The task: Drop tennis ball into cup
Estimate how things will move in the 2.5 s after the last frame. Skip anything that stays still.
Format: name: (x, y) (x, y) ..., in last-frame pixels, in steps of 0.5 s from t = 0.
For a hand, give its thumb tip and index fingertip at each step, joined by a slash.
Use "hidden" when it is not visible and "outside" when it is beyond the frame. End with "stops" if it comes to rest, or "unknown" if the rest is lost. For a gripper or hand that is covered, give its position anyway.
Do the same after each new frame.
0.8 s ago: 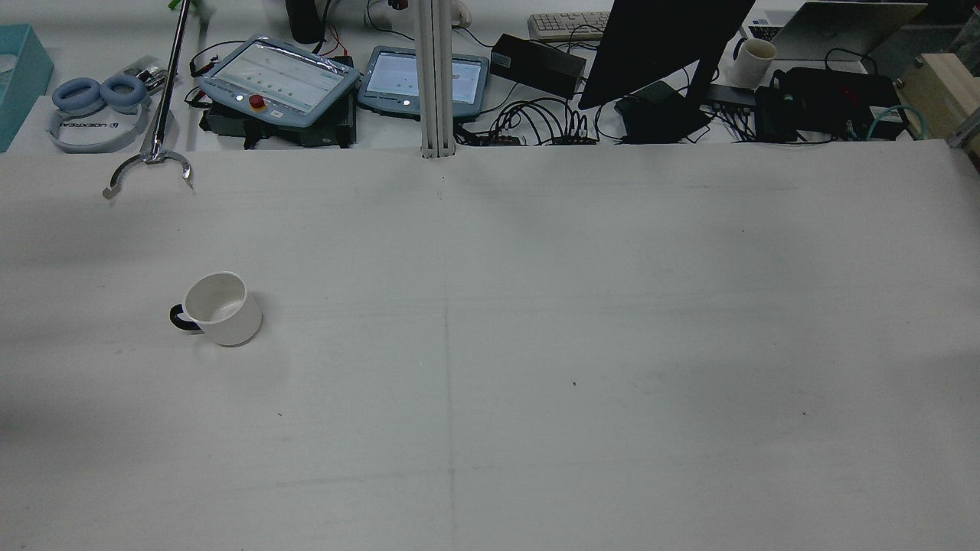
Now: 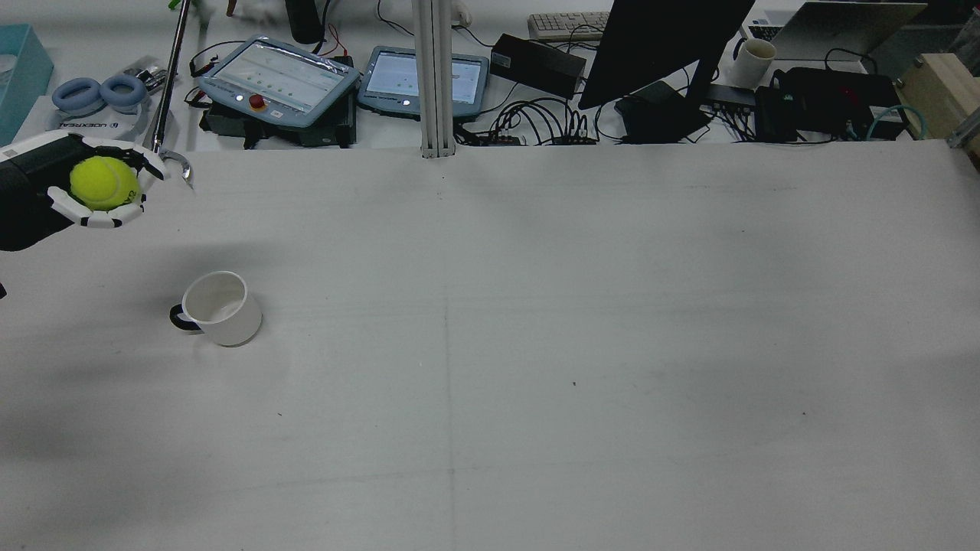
yellow tennis ball: (104, 184) (136, 208) (158, 224) (190, 284) (219, 311) (224, 306)
robot hand: (141, 208)/(165, 175) (171, 235)/(204, 191) (191, 246)/(223, 170) (191, 258)/(216, 160) (168, 202)/(188, 103) outside

